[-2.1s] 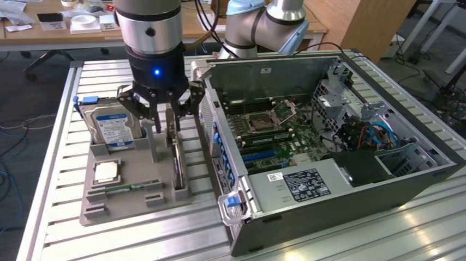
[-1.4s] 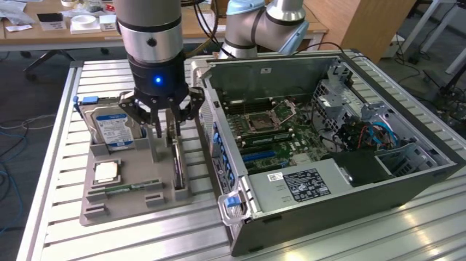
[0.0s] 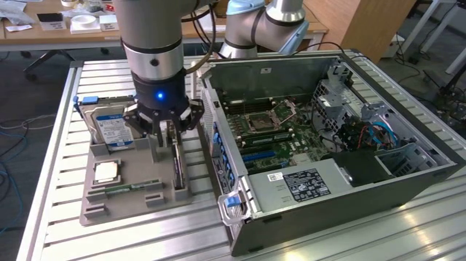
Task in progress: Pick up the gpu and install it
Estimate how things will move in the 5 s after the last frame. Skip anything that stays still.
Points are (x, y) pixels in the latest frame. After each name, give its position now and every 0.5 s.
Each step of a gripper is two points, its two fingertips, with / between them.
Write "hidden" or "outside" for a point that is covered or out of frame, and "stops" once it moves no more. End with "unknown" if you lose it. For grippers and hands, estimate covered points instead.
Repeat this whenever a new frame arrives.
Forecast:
gripper: (179, 141)/(163, 142) (179, 143)/(163, 145) (181, 144)/(165, 145) (182, 145)/(166, 147) (182, 148)/(167, 150) (183, 151)/(167, 153) (183, 152)/(168, 154) stops

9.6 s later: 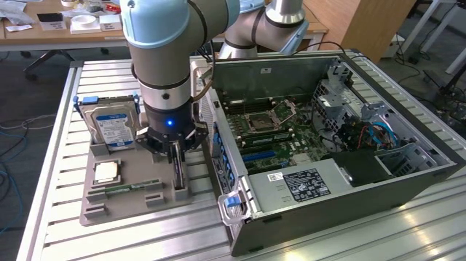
graphics card: (177, 161) (177, 161) (177, 161) (178, 161) (178, 160) (178, 159) (178, 158) (178, 158) (177, 156) (177, 153) (177, 151)
gripper: (183, 157)/(172, 159) (183, 157)/(172, 159) (183, 157)/(172, 159) (181, 158)/(173, 159) (181, 158)/(173, 159) (181, 158)/(173, 159) (181, 157)/(173, 158) (181, 155)/(173, 156) (181, 153)/(173, 154) (181, 151)/(172, 152) (180, 148)/(172, 149)

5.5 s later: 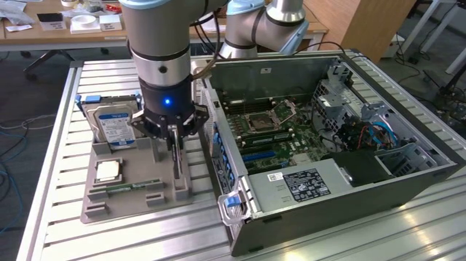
graphics card: (176, 149) (176, 145) (175, 142) (175, 139) (175, 136) (174, 132) (174, 128) (174, 125) (174, 121) (173, 116) (173, 113)
gripper: (180, 145)/(172, 146) (180, 142)/(171, 143) (180, 139)/(171, 140) (179, 136)/(170, 136) (179, 132)/(170, 133) (179, 128)/(169, 129) (178, 124)/(169, 125) (178, 121)/(168, 122) (178, 117)/(168, 118) (177, 113)/(167, 114) (177, 109)/(167, 110)

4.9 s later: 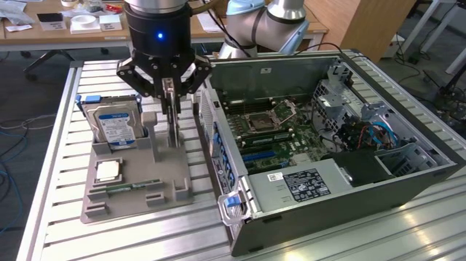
graphics card: (173, 113) (173, 111) (172, 109) (172, 108) (172, 107) (172, 105) (172, 104) (172, 104) (173, 104) (176, 103) (181, 102)
gripper: (177, 110)/(167, 111) (177, 107)/(167, 108) (176, 104)/(166, 105) (176, 103)/(166, 104) (176, 102)/(166, 103) (176, 102)/(166, 103) (176, 101)/(166, 102) (176, 101)/(166, 102) (177, 100)/(167, 101) (181, 99)/(170, 100) (186, 98)/(176, 98)

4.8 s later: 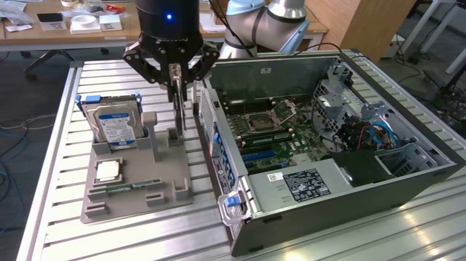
graphics card: (178, 102) (186, 100) (192, 98) (196, 96) (198, 94) (200, 92) (204, 91) (208, 89) (217, 88) (226, 87) (234, 87)
gripper: (183, 98)/(173, 99) (190, 97)/(180, 97) (196, 95)/(187, 96) (198, 92)/(188, 92) (200, 89)/(190, 90) (202, 89)/(192, 89) (205, 87)/(195, 88) (211, 86)/(201, 87) (219, 86)/(209, 86) (227, 85)/(217, 85) (236, 84)/(226, 84)

